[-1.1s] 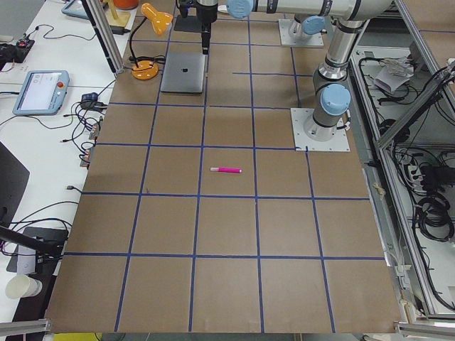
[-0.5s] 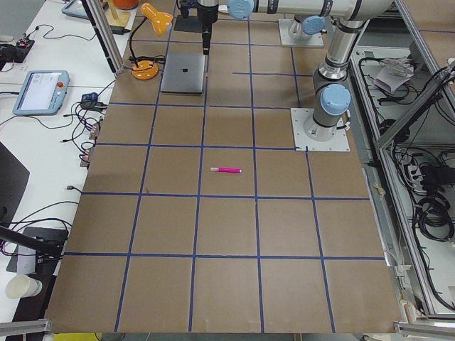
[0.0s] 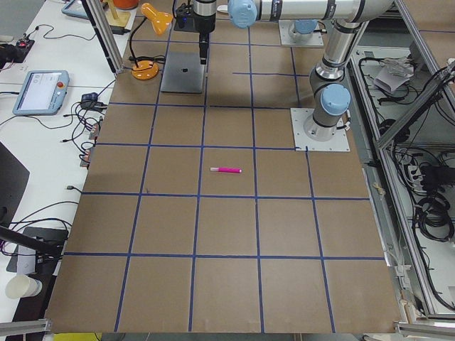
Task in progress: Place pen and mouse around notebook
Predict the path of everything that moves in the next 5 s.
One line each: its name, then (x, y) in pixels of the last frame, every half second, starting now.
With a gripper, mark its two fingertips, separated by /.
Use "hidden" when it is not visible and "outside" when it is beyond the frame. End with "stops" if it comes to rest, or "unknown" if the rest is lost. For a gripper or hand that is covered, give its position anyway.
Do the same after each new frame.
pink pen: (226, 170) (226, 170) (226, 170) (226, 170) (224, 166) (221, 162) (215, 143) (207, 101) (214, 81) (221, 73) (222, 73)
white computer mouse: (225, 9) (225, 9) (225, 9) (225, 9) (223, 7) (220, 5) (211, 7) (196, 17) (194, 22) stops
right gripper: (203, 64)/(203, 58) (211, 110)/(211, 103) (219, 156)/(219, 148) (222, 174)/(223, 166) (223, 172)/(223, 165) (222, 166)/(222, 161) (217, 145)/(216, 142) (210, 102)/(207, 99) (217, 81)/(214, 80) (223, 72)/(219, 72) (225, 72)/(219, 72)
left gripper: outside outside (221, 10)/(221, 4) (222, 12)/(222, 7) (220, 11)/(220, 6) (217, 9)/(217, 3) (209, 11)/(209, 5) (193, 20)/(193, 14) (191, 24)/(191, 19) (191, 22)/(191, 17) (193, 11)/(193, 7)

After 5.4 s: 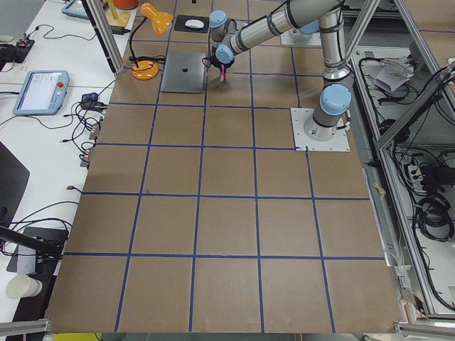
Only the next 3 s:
right gripper: (227, 72)/(220, 72) (224, 64)/(218, 62) (222, 56)/(216, 52) (218, 56)/(215, 51) (213, 58)/(214, 52) stops

